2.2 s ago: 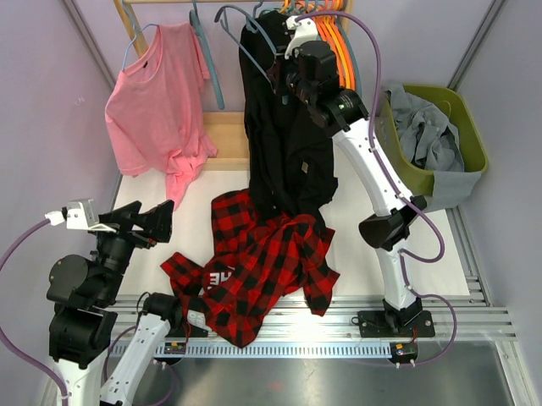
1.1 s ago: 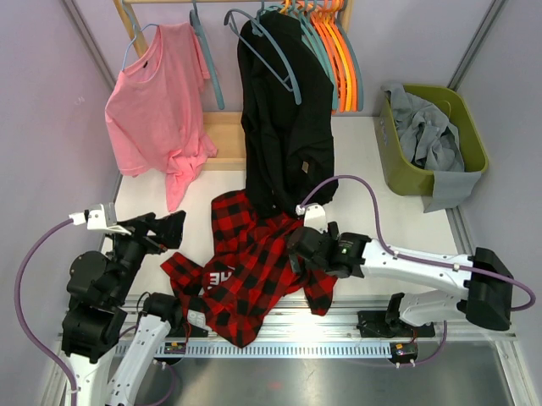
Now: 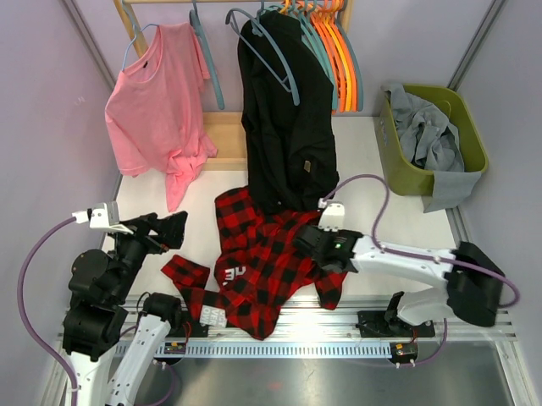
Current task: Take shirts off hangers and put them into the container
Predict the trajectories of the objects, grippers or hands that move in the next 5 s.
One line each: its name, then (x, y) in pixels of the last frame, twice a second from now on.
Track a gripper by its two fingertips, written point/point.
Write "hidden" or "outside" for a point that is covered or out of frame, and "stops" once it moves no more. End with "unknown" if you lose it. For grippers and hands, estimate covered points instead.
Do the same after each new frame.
red and black plaid shirt: (258, 264) (282, 258) (278, 264) (281, 266) (292, 264) (327, 254) (380, 182) (432, 103) (464, 69) (450, 99) (429, 129)
black shirt: (288, 118) (290, 118) (290, 119) (290, 120) (293, 119) (298, 116) (298, 116) (299, 119) stops
robot's left gripper: (156, 213)/(185, 211) (164, 212)/(191, 211) (160, 216)/(187, 215) (160, 218)/(188, 216) (160, 220)/(188, 218) (164, 217)/(191, 215) (171, 213)/(197, 211) (170, 211)/(196, 210) (169, 211)/(195, 209) (173, 209)/(198, 206) (177, 209)/(201, 207)
robot's right gripper: (325, 246)/(325, 246) (323, 221)/(323, 221) (255, 264)/(266, 256) (267, 272)/(292, 257) (275, 260)/(275, 260) (345, 228)/(345, 228) (431, 157)/(431, 157) (490, 18)/(490, 18) outside (497, 57)/(497, 57) (426, 121)/(446, 140)

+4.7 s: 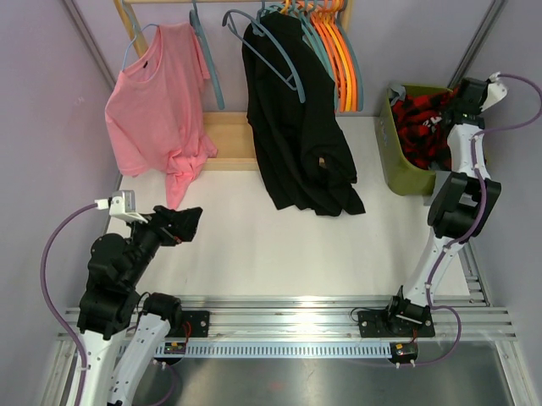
red and black plaid shirt: (428, 129) (431, 130) (434, 130) (438, 131) stops
black shirt: (300, 123) (300, 123) (300, 123) (300, 123) (300, 123) (300, 123) (303, 126) (309, 127) (300, 121) (306, 148) (326, 206)
blue-gray hanger: (268, 52) (268, 52) (268, 52) (268, 52) (268, 52) (268, 53) (268, 54) (267, 57) (250, 57) (245, 56) (250, 56)
yellow-orange hanger: (286, 49) (286, 49) (286, 49) (286, 49) (286, 49) (287, 49) (292, 50) (302, 44) (290, 41) (288, 84) (293, 168)
robot's left gripper: (175, 210)/(200, 207) (177, 208)/(201, 206) (178, 208)/(202, 207) (175, 210)/(199, 210) (172, 213)/(197, 214) (170, 216)/(196, 216) (169, 216)/(195, 217) (168, 217)/(194, 218) (160, 219)/(187, 220) (161, 218)/(188, 219) (191, 204)/(210, 223)
robot's right gripper: (452, 114)/(452, 114) (430, 87)/(455, 106) (381, 73)/(411, 67) (315, 84)/(333, 75) (303, 74)/(328, 65) (305, 74)/(315, 70) (310, 76)/(314, 75) (317, 46)/(321, 44) (304, 27)/(308, 25) (364, 93)/(369, 89) (354, 208)/(356, 204)

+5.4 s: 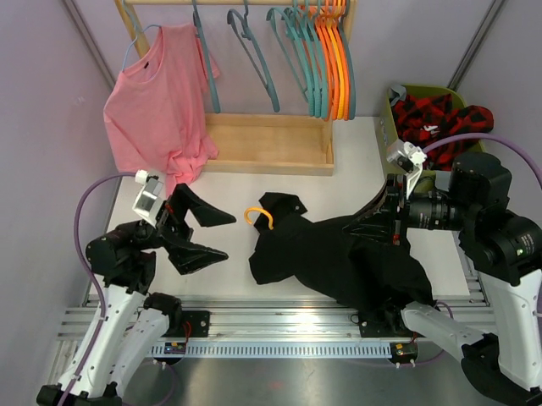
black shirt: (343, 258) (334, 257) (327, 257) (323, 257) (318, 254) (304, 250) (285, 247) (276, 236) (275, 232) (271, 252) (273, 260)
yellow-orange hanger: (298, 243) (290, 242) (280, 242) (275, 242) (268, 238) (252, 234) (234, 230) (205, 217) (165, 172) (182, 161) (225, 200)
robot's left gripper: (234, 218)/(227, 252) (234, 207)/(234, 241) (244, 203)/(243, 235) (249, 216)/(249, 219) (247, 216)/(247, 217) (229, 215)/(229, 217) (206, 211)/(207, 213) (164, 196)/(165, 196) (127, 188)/(129, 188) (144, 175)/(145, 176) (219, 185)/(220, 187)
robot's right gripper: (343, 226)/(344, 222) (336, 226)/(336, 222) (321, 217)/(321, 213) (313, 217)/(313, 213) (313, 223)/(315, 201) (318, 230)/(321, 213) (323, 221)/(323, 221) (332, 207)/(332, 207) (360, 186)/(360, 186) (307, 222)/(307, 222) (312, 232)/(332, 213)

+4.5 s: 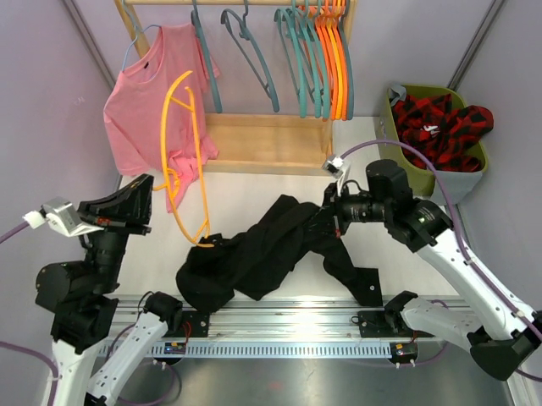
black shirt: (271, 254) (273, 260) (275, 266) stops
yellow-orange hanger: (184, 161) (228, 203) (264, 239) (261, 244) (259, 240) (279, 174) (270, 104) (239, 48) (235, 41) (239, 49) (241, 54)
robot's left gripper: (149, 174)/(150, 174) (221, 190)/(222, 192) (238, 215)/(238, 216) (240, 218)/(240, 219) (245, 198)/(240, 220) (163, 158)/(195, 171) (156, 193)/(188, 195) (163, 202)/(193, 202) (162, 205)/(191, 206) (158, 205)/(188, 206) (159, 209)/(189, 209)
robot's right gripper: (305, 226)/(305, 226) (316, 229)/(337, 209) (331, 237)/(346, 206) (308, 244)/(315, 217) (306, 237)/(307, 234) (316, 206)/(319, 203) (301, 132)/(305, 131) (263, 74)/(267, 73) (247, 70)/(251, 69) (254, 119)/(287, 109) (276, 239)/(305, 228)

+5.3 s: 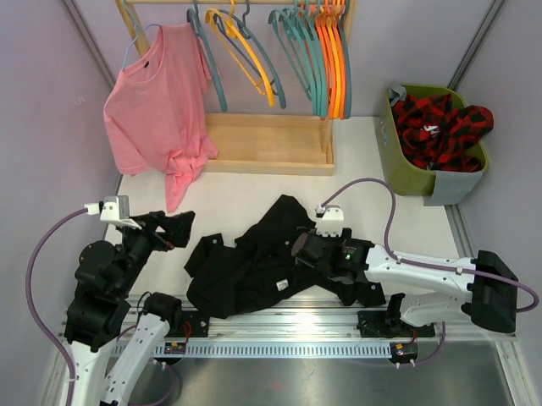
black shirt: (275, 266) (266, 262) (257, 258) (248, 255) (242, 260) (239, 267) (237, 262) (235, 253) (251, 248) (308, 239) (361, 204)
robot's left gripper: (164, 211)/(192, 211) (169, 214)/(197, 214) (176, 227)/(202, 227) (172, 227)/(198, 228) (153, 232)/(181, 234) (154, 232)/(182, 234) (156, 232)/(184, 234) (162, 233)/(189, 234) (162, 233)/(189, 234) (165, 231)/(191, 234) (172, 226)/(197, 230)
robot's right gripper: (302, 251)/(332, 251) (314, 261)/(341, 268) (329, 259)/(329, 259) (244, 213)/(244, 213) (222, 279)/(227, 275) (204, 306)/(224, 285) (205, 297)/(228, 279) (216, 260)/(216, 260) (220, 257)/(220, 257) (300, 233)/(301, 233) (383, 160)/(384, 160)

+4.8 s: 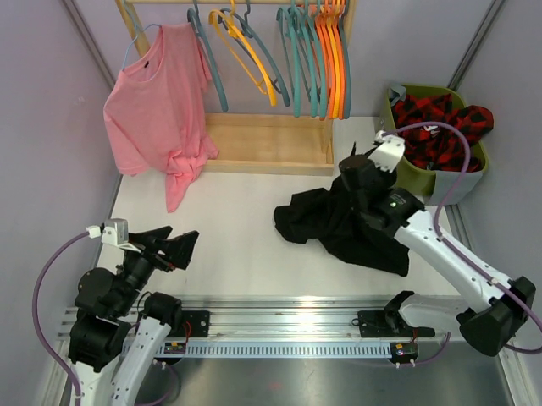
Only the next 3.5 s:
black shirt: (349, 218) (388, 174) (413, 103) (473, 78) (457, 111) (440, 144) (430, 149) (423, 145)
robot's left gripper: (171, 227)/(196, 231) (174, 225)/(198, 230) (173, 220)/(198, 225) (177, 216)/(201, 219) (182, 204)/(206, 205) (192, 196)/(214, 198) (198, 197)/(219, 201) (194, 197)/(216, 205)
robot's right gripper: (367, 175)/(367, 175) (433, 104)/(433, 104) outside outside (466, 60)/(466, 60) (414, 138)/(422, 143) (412, 109)/(435, 125) (396, 84)/(426, 92)

